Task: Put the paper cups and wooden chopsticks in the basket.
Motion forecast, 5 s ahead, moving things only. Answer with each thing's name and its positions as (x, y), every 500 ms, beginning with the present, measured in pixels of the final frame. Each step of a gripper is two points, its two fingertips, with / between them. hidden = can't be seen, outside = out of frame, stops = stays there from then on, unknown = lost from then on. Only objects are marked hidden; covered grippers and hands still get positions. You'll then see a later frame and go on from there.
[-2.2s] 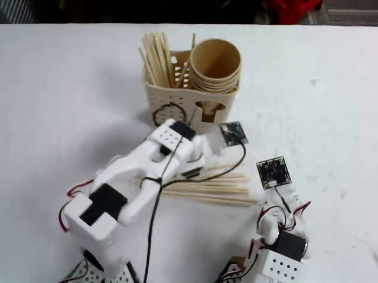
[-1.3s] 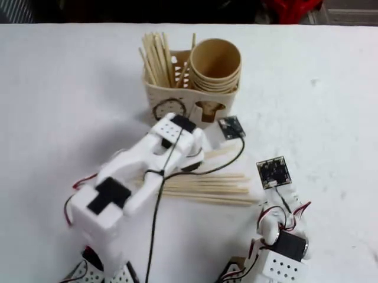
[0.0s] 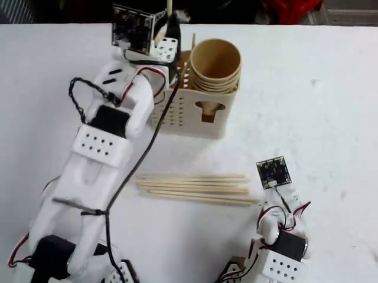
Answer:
wooden chopstick: (169, 37) (179, 47) (186, 54) stops
wooden chopstick: (190, 176) (190, 176) (190, 176) (190, 176) (190, 175) (190, 174) (188, 162) (189, 153) (181, 153) (170, 166) (165, 175)
wooden chopstick: (196, 180) (196, 180) (196, 180) (196, 180) (195, 179) (194, 178) (190, 166) (178, 182) (175, 187) stops
wooden chopstick: (196, 199) (196, 199) (196, 199) (196, 199) (195, 203) (195, 207) stops
left gripper: (173, 12)/(167, 11) (179, 21)/(166, 18) (172, 80)/(159, 74) (181, 186)/(176, 174) (185, 183)/(181, 173) (190, 180)/(187, 171) (186, 168)/(184, 161) (178, 159)/(175, 154) (169, 159)/(167, 155) (170, 169)/(166, 162) (176, 176)/(172, 166)

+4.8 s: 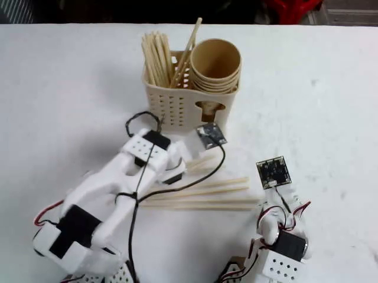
wooden chopstick: (164, 175) (165, 176) (168, 173) (177, 138) (186, 104) (184, 63) (168, 32) (162, 33) (159, 43) (154, 64) (152, 76)
left gripper: (171, 176)/(168, 167) (182, 175)/(178, 164) (185, 170)/(183, 165) (190, 136)/(187, 131) (194, 102)/(190, 98) (194, 50)/(189, 47) (184, 2)/(178, 1) (174, 3)/(165, 1) (174, 33)/(162, 29) (174, 109)/(165, 102) (175, 176)/(170, 165)

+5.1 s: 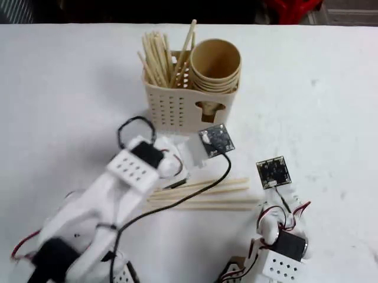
wooden chopstick: (175, 187) (175, 187) (175, 187) (173, 183) (172, 159) (166, 77) (163, 32) (165, 32) (157, 57) (150, 77) (150, 77)
left gripper: (175, 186)/(171, 175) (183, 184)/(180, 173) (188, 186)/(186, 176) (191, 183)/(189, 176) (184, 159)/(182, 154) (172, 65)/(167, 62) (168, 11)/(162, 10) (170, 9)/(164, 8) (175, 110)/(170, 103) (179, 203)/(175, 189) (182, 203)/(179, 187)

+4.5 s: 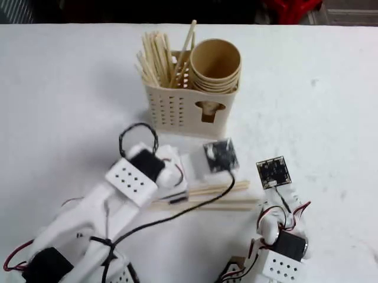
wooden chopstick: (194, 189) (194, 188) (196, 180) (195, 173) (195, 165) (197, 158) (201, 150) (205, 143) (197, 113) (180, 68) (167, 33)
wooden chopstick: (193, 193) (193, 192) (194, 183) (195, 175) (195, 169) stops
wooden chopstick: (204, 201) (204, 199) (204, 187) (204, 177) (204, 168) (205, 159) (210, 150) (214, 141) (203, 111) (183, 66) (168, 31)
wooden chopstick: (195, 208) (196, 204) (196, 188) (195, 179) (194, 171) stops
left gripper: (179, 203)/(175, 189) (182, 203)/(179, 187) (184, 189)/(181, 176) (186, 179)/(184, 168) (189, 170)/(187, 161) (194, 162)/(191, 155) (194, 156)/(192, 149) (195, 149)/(192, 144) (189, 112)/(186, 108) (179, 53)/(174, 51) (172, 9)/(166, 8)

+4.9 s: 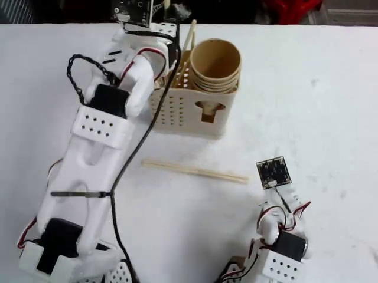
wooden chopstick: (166, 32) (172, 34) (178, 36) (181, 35) (174, 35) (165, 47) (158, 66) (154, 70) stops
wooden chopstick: (167, 31) (173, 31) (179, 32) (183, 31) (176, 31) (167, 42) (164, 59) stops
left gripper: (171, 6)/(165, 5) (177, 21)/(170, 20) (183, 35)/(176, 34) (184, 42)/(177, 40) (178, 37)/(171, 36) (176, 36)/(167, 34) (176, 53)/(162, 48) (171, 126)/(160, 118) (182, 173)/(176, 161) (192, 176)/(189, 165) (197, 169)/(195, 161)

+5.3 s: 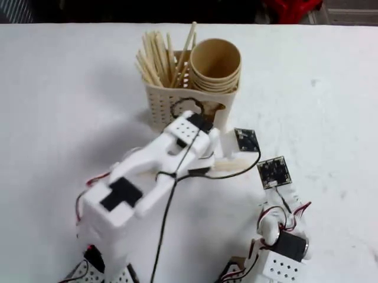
wooden chopstick: (196, 164) (198, 151) (182, 112) (167, 73) (156, 54) (153, 62) (150, 70) (149, 75) stops
left gripper: (196, 166)/(194, 162) (192, 154)/(190, 149) (184, 102)/(177, 97) (176, 50)/(163, 46) (174, 39)/(160, 34) (182, 90)/(172, 83) (191, 141)/(184, 132) (195, 172)/(191, 161) (195, 174)/(191, 163) (200, 175)/(197, 165) (204, 171)/(201, 163)

